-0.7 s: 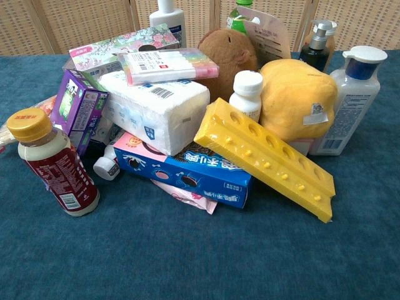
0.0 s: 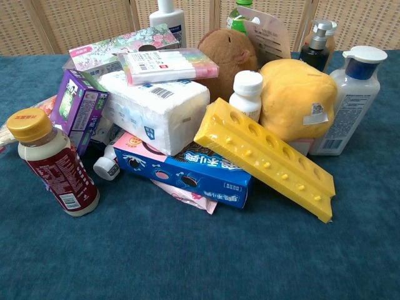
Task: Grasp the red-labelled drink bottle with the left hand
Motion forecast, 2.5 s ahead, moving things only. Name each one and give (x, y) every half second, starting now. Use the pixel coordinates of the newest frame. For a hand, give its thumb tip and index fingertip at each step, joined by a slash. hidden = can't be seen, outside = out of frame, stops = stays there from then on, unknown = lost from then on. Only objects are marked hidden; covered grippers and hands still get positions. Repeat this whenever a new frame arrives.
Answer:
red-labelled drink bottle with gold cap: (55, 165) (55, 165) (52, 170) (42, 164) (11, 100) (5, 16)
purple toothpaste box: (76, 117) (76, 117) (81, 123) (87, 133) (93, 157) (96, 193)
left gloved robot hand: outside (21, 195)/(47, 88) (45, 192)/(59, 121) (65, 187)/(66, 151) outside outside

